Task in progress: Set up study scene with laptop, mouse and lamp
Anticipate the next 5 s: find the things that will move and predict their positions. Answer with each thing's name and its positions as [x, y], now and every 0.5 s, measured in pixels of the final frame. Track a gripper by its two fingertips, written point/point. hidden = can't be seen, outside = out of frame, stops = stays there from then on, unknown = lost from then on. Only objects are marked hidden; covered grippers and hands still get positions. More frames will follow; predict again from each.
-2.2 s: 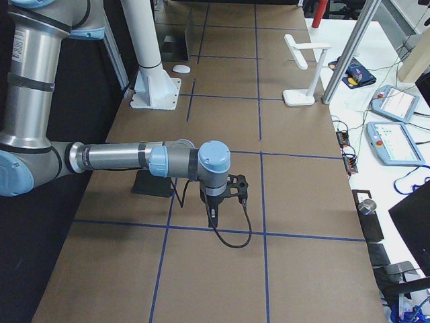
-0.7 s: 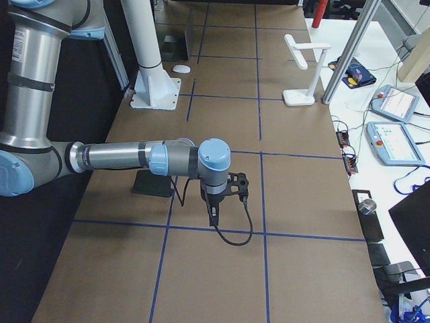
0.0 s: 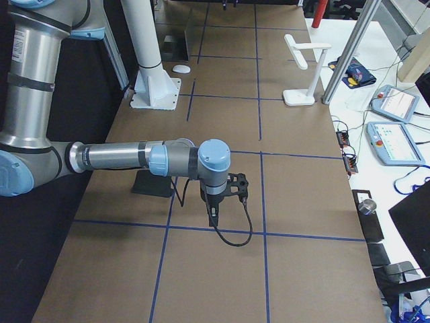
grey laptop: [180, 40] [180, 40] [180, 40] [180, 40] [180, 40] [180, 41] [180, 41] [188, 41] [196, 42] [205, 43] [220, 48]
robot's left gripper: [235, 9]/[226, 12] [220, 19]/[208, 19] [206, 23]/[193, 20] [198, 22]/[185, 18] [195, 24]/[182, 19] [195, 27]/[183, 22] [189, 29]/[185, 28] [197, 27]/[197, 26] [209, 21]/[208, 21] [219, 22]/[218, 22] [235, 22]/[234, 22]

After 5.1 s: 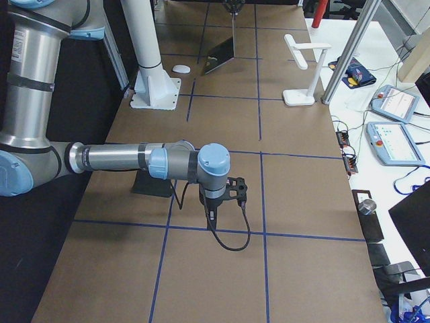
grey laptop: [222, 49] [246, 64] [253, 70] [260, 76] stops
robot's left gripper: [237, 23]/[237, 23] [258, 35]/[257, 35] [272, 52]/[271, 52] [275, 56]/[273, 57] [274, 48]/[262, 50] [265, 27]/[250, 31] [256, 13]/[243, 17] [241, 8]/[235, 14] [235, 6]/[231, 11] stops
robot's right gripper: [210, 203]/[211, 226] [210, 203]/[211, 226] [210, 203]/[211, 226] [210, 203]/[211, 226] [210, 203]/[211, 226] [212, 199]/[213, 222] [217, 192]/[219, 215] [222, 179]/[220, 200] [206, 172]/[203, 193] [180, 175]/[178, 195] [170, 181]/[166, 200]

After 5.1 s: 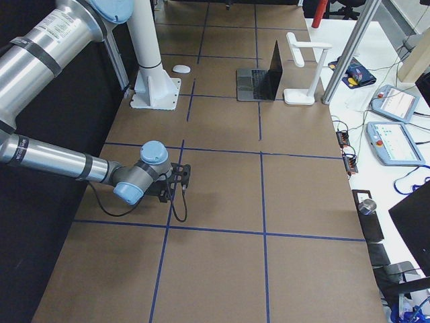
black mouse pad: [153, 184] [153, 184] [153, 184] [153, 184] [153, 184] [152, 180] hidden hidden hidden [256, 114] [260, 110]
robot's right gripper: [169, 182]/[165, 202] [167, 184]/[163, 203] [165, 184]/[161, 201] [163, 188]/[161, 198] [163, 188]/[162, 195] [164, 188]/[164, 188] [180, 171]/[180, 171] [202, 157]/[202, 157] [231, 135]/[231, 135] [257, 115]/[257, 115] [271, 106]/[271, 107]

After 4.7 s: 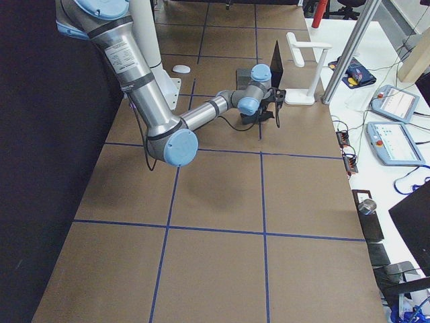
black mouse pad: [256, 114] [263, 106] [262, 110] [260, 115] [259, 118] stops
robot's left gripper: [231, 7]/[228, 11] [231, 7]/[228, 11] [231, 7]/[228, 11] [231, 7]/[228, 11] [231, 7]/[228, 11] [232, 6]/[228, 11] [231, 10]/[228, 14] [228, 23]/[225, 29] [213, 37]/[211, 43] [197, 48]/[195, 55] [185, 58]/[181, 65]
robot's right gripper: [266, 112]/[266, 113] [272, 104]/[272, 104] [267, 114]/[267, 114] [264, 120]/[264, 120] [265, 120]/[264, 124] [268, 114]/[264, 126] [265, 120]/[263, 135] [255, 151]/[257, 168] [235, 188]/[240, 209] [221, 213]/[227, 236] [221, 216]/[226, 240]

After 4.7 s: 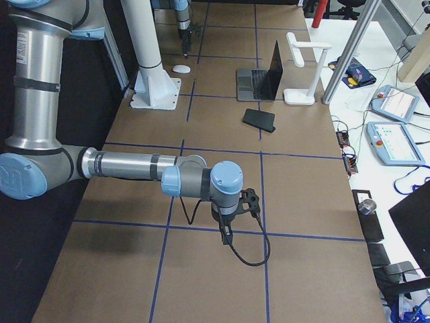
white computer mouse: [181, 69] [181, 69] [181, 69] [181, 69] [181, 69] [183, 69] [184, 69] [185, 69] [192, 71] [199, 73] [208, 77]
robot's left gripper: [190, 53]/[188, 59] [181, 62]/[177, 68] [179, 64]/[176, 71] [179, 65]/[175, 72] [179, 66]/[175, 73] [180, 69]/[177, 75] [183, 69]/[181, 74] [184, 69]/[182, 74] [185, 66]/[183, 70] [193, 63]/[191, 68] [205, 75]/[204, 80]

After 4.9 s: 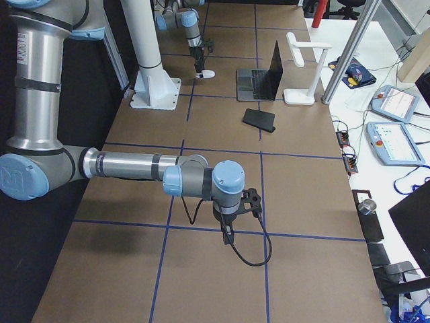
white computer mouse: [206, 74] [219, 88] [233, 101] [247, 115] [248, 117] stops
robot's left gripper: [203, 72]/[201, 77] [219, 86]/[217, 91] [233, 102]/[233, 109] [243, 114]/[244, 121] [248, 118]/[248, 125] [247, 115]/[248, 125] [249, 109]/[250, 118] [240, 88]/[239, 97] [233, 69]/[230, 77] [234, 58]/[229, 66] [238, 44]/[231, 51]

